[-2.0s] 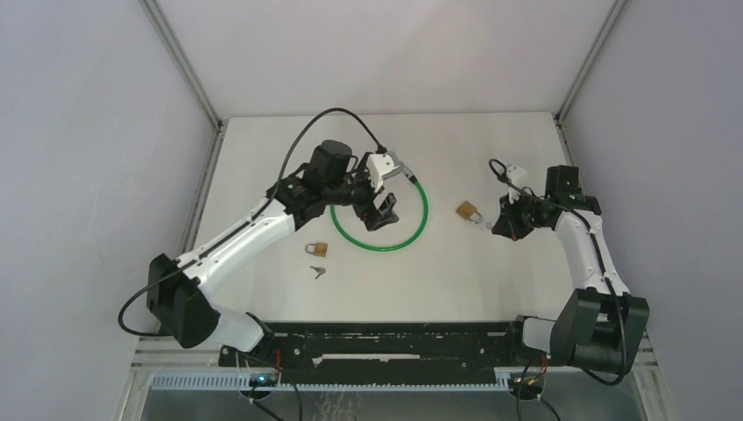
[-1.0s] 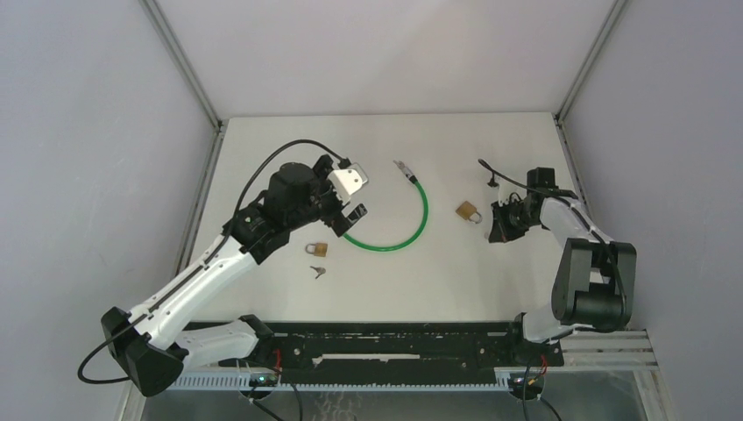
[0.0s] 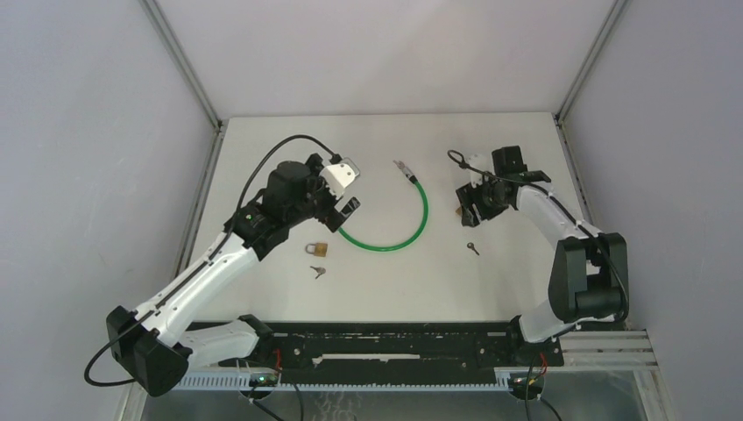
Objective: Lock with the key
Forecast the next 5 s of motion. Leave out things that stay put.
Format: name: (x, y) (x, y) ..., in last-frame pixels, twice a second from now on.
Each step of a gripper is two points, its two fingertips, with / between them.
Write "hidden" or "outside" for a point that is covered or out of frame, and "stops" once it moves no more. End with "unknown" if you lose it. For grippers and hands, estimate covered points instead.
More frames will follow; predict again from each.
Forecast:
green cable lock: (380, 213) (380, 213) (380, 213) (380, 213) (381, 215) (394, 234) (396, 239) (397, 241) (399, 241) (398, 244) (406, 248)
pair of keys on a ring: (398, 165) (398, 165) (398, 165) (398, 165) (401, 169) (419, 191) (422, 191) (426, 195) (428, 194) (424, 196) (420, 197)
robot's left gripper: (326, 179)/(350, 207) (309, 179)/(336, 204) (306, 185)/(333, 209) (306, 186)/(334, 210) (306, 188)/(334, 210) (318, 202)/(343, 220) (338, 213)/(357, 225) (347, 217)/(359, 223) (354, 217)/(358, 219) (359, 213)/(359, 213) (380, 215)/(380, 215)
robot's right gripper: (463, 222)/(480, 212) (418, 186)/(434, 177) (409, 182)/(422, 176) (408, 182)/(416, 178) (415, 182)/(418, 180) (432, 205)/(435, 202) (433, 207)/(437, 205) (438, 210)/(441, 208) (438, 209)/(442, 208) (433, 212)/(437, 211) (429, 211)/(432, 210)

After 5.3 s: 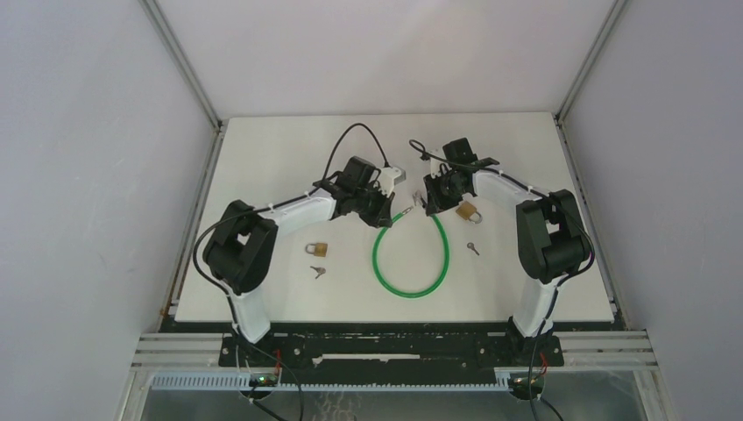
robot's left gripper: (391, 224)/(391, 224) (397, 227)/(397, 227) (400, 234)/(400, 234) (404, 230)/(404, 230) (403, 227)/(403, 227) (404, 228)/(404, 228) (402, 227)/(402, 227) (402, 227)/(402, 227) (402, 226)/(402, 226) (405, 220)/(405, 220) (405, 219)/(405, 219)

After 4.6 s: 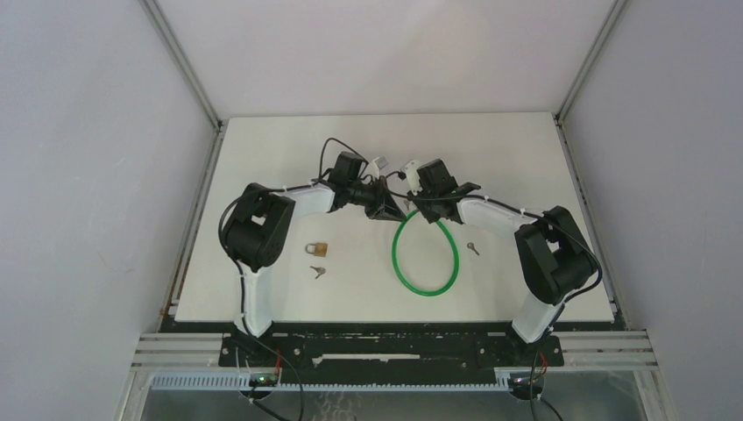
green cable lock: (425, 251) (424, 252) (421, 254) (419, 255) (418, 256) (418, 256) (418, 257) (417, 242) (412, 230) (402, 231) (397, 235)
pair of keys on a ring: (409, 201) (409, 202) (408, 205) (407, 207) (406, 208) (406, 209) (407, 209) (407, 191) (403, 179) (397, 185) (397, 193)
robot's left gripper: (406, 218)/(406, 218) (405, 220)/(405, 220) (404, 219)/(404, 219) (403, 218)/(403, 218) (390, 226)/(398, 227) (393, 236)/(402, 237) (400, 239)/(402, 240) (398, 219)/(398, 219) (391, 212)/(391, 212) (382, 216)/(382, 216) (382, 220)/(382, 220)
robot's right gripper: (424, 213)/(427, 210) (424, 214)/(428, 211) (425, 215)/(429, 213) (425, 217)/(432, 214) (421, 220)/(432, 216) (419, 225)/(429, 222) (423, 227)/(427, 226) (426, 208)/(428, 206) (421, 202)/(423, 198) (412, 207)/(414, 202) (408, 221)/(412, 210)

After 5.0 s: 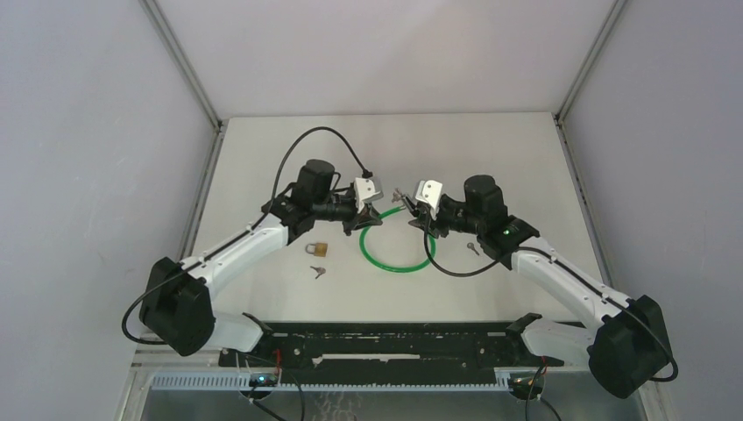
pair of keys on a ring: (397, 194) (399, 202) (396, 203) (394, 200) (392, 203) (387, 209) stops
robot's left gripper: (382, 221)/(382, 221) (385, 223)/(385, 223) (383, 226)/(383, 226) (382, 221)/(382, 221) (382, 218)/(383, 223) (381, 217)/(385, 238) (368, 205)/(373, 229) (381, 193)/(382, 212) (388, 203)/(388, 209) (389, 203)/(389, 203) (390, 201)/(392, 203)

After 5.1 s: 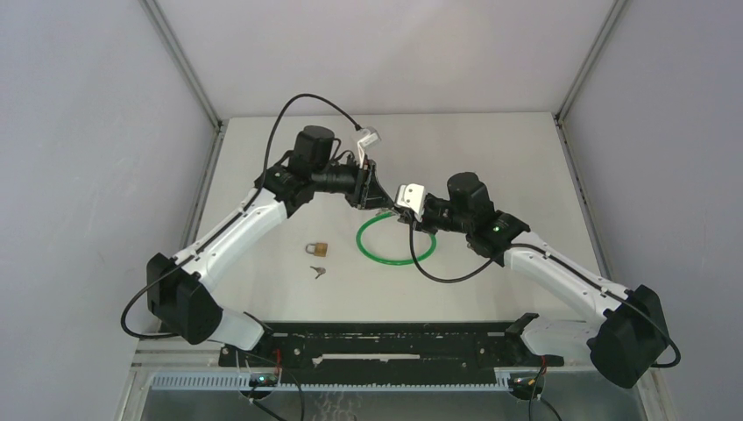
green cable lock: (396, 238) (396, 238) (396, 238) (396, 238) (395, 238) (395, 238) (394, 238) (394, 238) (395, 236) (397, 230) (394, 206)
pair of keys on a ring: (387, 209) (387, 209) (387, 209) (386, 209) (385, 209) (384, 209) (381, 209) (378, 210) (370, 209) (354, 205) (342, 201)
robot's left gripper: (388, 198)/(393, 203) (383, 199)/(390, 205) (384, 200)/(387, 203) (387, 204)/(388, 205) (388, 204)/(389, 205) (385, 204)/(386, 205) (381, 204)/(382, 205) (377, 203)/(378, 204) (373, 211)/(373, 212) (351, 196)/(352, 196) (342, 193)/(343, 194)
robot's right gripper: (398, 217)/(400, 211) (398, 217)/(399, 211) (397, 217)/(399, 211) (397, 217)/(399, 211) (398, 217)/(399, 211) (395, 215)/(397, 210) (394, 214)/(395, 209) (395, 215)/(396, 209) (399, 211)/(401, 205) (401, 210)/(403, 204) (408, 173)/(411, 170)

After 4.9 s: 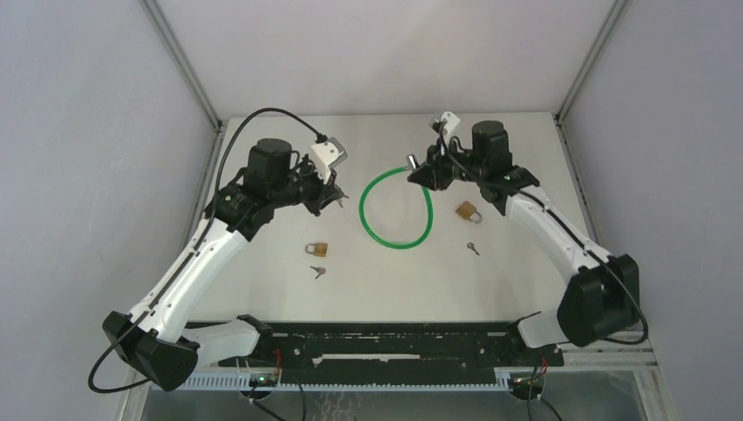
green cable lock: (396, 206) (380, 208) (389, 216) stops
pair of keys on a ring: (341, 200) (350, 206) (362, 217) (372, 233) (385, 260) (390, 276) stops
robot's left gripper: (341, 192)/(342, 192) (349, 198)/(349, 199) (361, 211)/(362, 212) (370, 224)/(370, 224) (389, 255)/(389, 255) (395, 264)/(397, 269) (383, 231)/(390, 251) (322, 169)/(349, 193) (261, 155)/(299, 167) (216, 171)/(257, 173) (218, 181)/(259, 183)
robot's right gripper: (409, 176)/(412, 173) (398, 175)/(401, 175) (414, 188)/(419, 190) (424, 190)/(437, 194) (451, 175)/(470, 172) (472, 181)/(491, 179) (473, 179)/(497, 177) (496, 172)/(529, 169) (504, 165)/(539, 162) (500, 159)/(534, 155) (501, 157)/(536, 154)

